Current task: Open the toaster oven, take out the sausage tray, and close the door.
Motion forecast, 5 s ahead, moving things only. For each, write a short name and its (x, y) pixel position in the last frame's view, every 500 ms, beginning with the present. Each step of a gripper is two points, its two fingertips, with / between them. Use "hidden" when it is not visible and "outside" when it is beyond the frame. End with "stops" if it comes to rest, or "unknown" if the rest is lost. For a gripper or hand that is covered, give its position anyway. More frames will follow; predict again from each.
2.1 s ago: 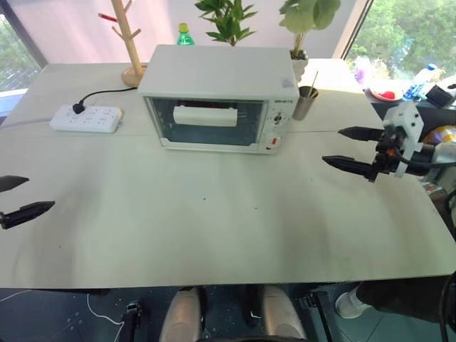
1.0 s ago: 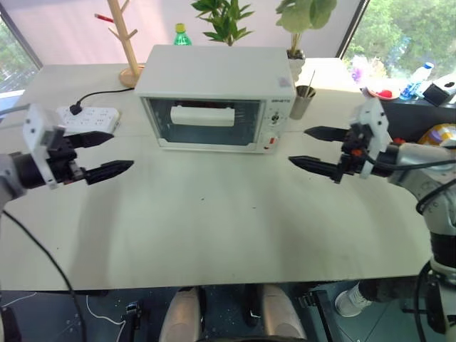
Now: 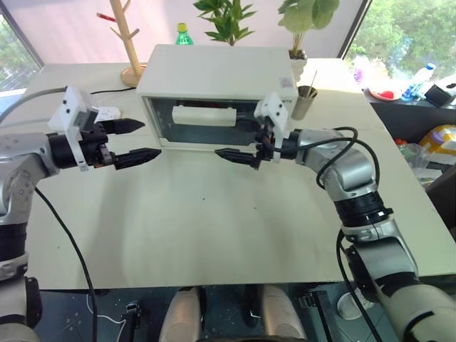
glass toaster oven door with white handle: (204, 123) (201, 133) (196, 141) (199, 146) (199, 160) (207, 175) (203, 175) (201, 175) stops
left gripper: (145, 125)/(162, 151) (151, 109)/(167, 130) (168, 120)/(170, 127) (167, 129)/(169, 134) (163, 154)/(165, 157) (168, 176)/(171, 180) (162, 152)/(171, 165) (156, 124)/(172, 144) (154, 121)/(170, 141) (160, 117)/(174, 138) (164, 115)/(176, 134)
right gripper: (234, 124)/(214, 151) (228, 139)/(210, 168) (227, 151)/(210, 180) (246, 157)/(232, 186) (289, 167)/(275, 198) (297, 152)/(280, 181) (261, 135)/(245, 165) (207, 132)/(197, 146) (198, 123)/(195, 134) (196, 124)/(194, 129) (195, 124)/(194, 129)

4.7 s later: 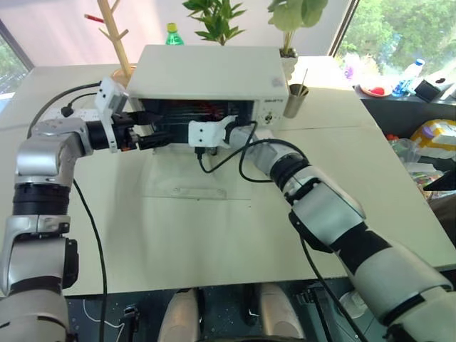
metal baking tray: (200, 110) (199, 110) (198, 111) (196, 112) (194, 113) (196, 116) (198, 119) (202, 131) (209, 150) (219, 165) (222, 172)
shorter red sausage: (183, 100) (183, 100) (182, 101) (180, 103) (178, 104) (179, 108) (180, 111) (181, 126) (185, 152) (196, 171) (201, 179)
longer red sausage: (209, 109) (209, 109) (206, 112) (203, 114) (200, 117) (202, 121) (203, 125) (207, 138) (214, 159) (226, 173) (232, 178)
left gripper: (163, 116)/(176, 136) (164, 114)/(175, 133) (164, 113)/(177, 132) (164, 112)/(178, 130) (164, 112)/(179, 129) (166, 111)/(181, 129) (168, 110)/(183, 129) (170, 113)/(184, 131) (166, 113)/(180, 129) (143, 136)/(151, 144) (149, 164)/(151, 171)
right gripper: (195, 124)/(194, 128) (195, 125)/(194, 129) (194, 126)/(192, 130) (192, 128)/(191, 132) (190, 130)/(188, 133) (191, 133)/(190, 136) (192, 136)/(192, 139) (197, 148)/(198, 152) (208, 167)/(210, 172) (223, 179)/(226, 184) (230, 185)/(233, 190)

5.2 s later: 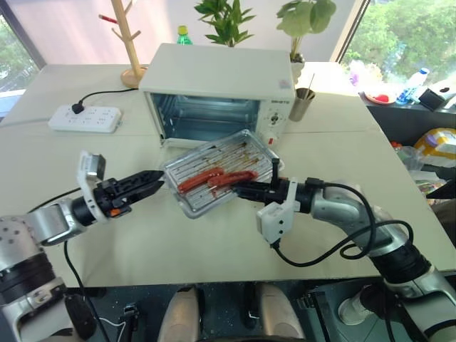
glass toaster oven door with white handle: (205, 170) (207, 170) (208, 170) (208, 170) (208, 170) (209, 169) (208, 169) (207, 157) (210, 119) (213, 118) (214, 118)
metal baking tray: (221, 173) (225, 178) (226, 179) (211, 185) (160, 191) (98, 201) (53, 213) (59, 210) (98, 207) (176, 202) (220, 202)
shorter red sausage: (200, 180) (204, 186) (206, 188) (196, 196) (155, 205) (106, 218) (78, 226) (82, 222) (118, 219) (181, 218) (215, 217)
longer red sausage: (232, 179) (235, 186) (237, 189) (226, 195) (184, 194) (130, 196) (95, 195) (100, 192) (139, 193) (213, 203) (249, 217)
left gripper: (164, 172)/(165, 182) (189, 171)/(187, 177) (198, 175)/(197, 179) (186, 183)/(186, 188) (138, 195)/(140, 200) (75, 217)/(78, 222) (27, 235)/(30, 240) (34, 230)/(36, 235) (76, 220)/(78, 225) (152, 198)/(151, 203) (194, 189)/(193, 193)
right gripper: (230, 186)/(234, 192) (233, 192)/(237, 197) (236, 190)/(240, 202) (250, 179)/(250, 214) (281, 172)/(268, 206) (274, 178)/(260, 200) (259, 177)/(245, 197) (253, 171)/(239, 192) (262, 161)/(247, 186) (284, 189)/(274, 220) (313, 199)/(296, 228)

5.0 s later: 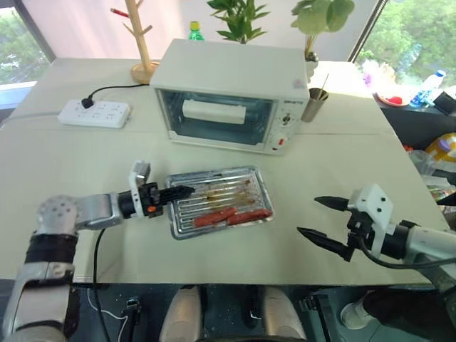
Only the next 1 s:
glass toaster oven door with white handle: (214, 118) (209, 119) (205, 120)
left gripper: (195, 189)/(194, 192) (173, 196)/(177, 201) (134, 199)/(144, 212)

